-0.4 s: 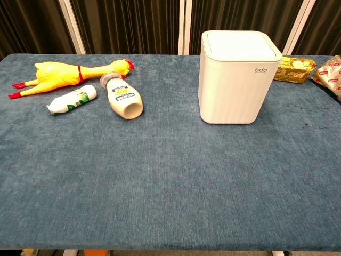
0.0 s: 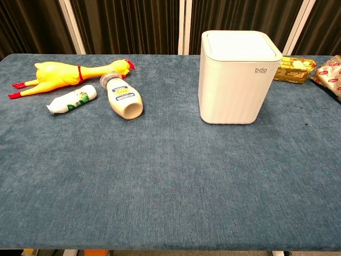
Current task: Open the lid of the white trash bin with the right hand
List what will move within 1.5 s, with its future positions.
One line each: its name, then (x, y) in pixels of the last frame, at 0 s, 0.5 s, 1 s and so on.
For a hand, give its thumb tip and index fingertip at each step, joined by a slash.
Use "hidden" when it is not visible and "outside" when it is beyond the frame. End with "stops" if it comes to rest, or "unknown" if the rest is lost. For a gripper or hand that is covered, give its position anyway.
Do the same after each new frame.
white trash bin: (236, 76) (236, 76) (232, 76) (236, 67)
right robot hand: outside (310, 20)/(320, 0) (258, 80)/(234, 55) (299, 45)/(322, 0)

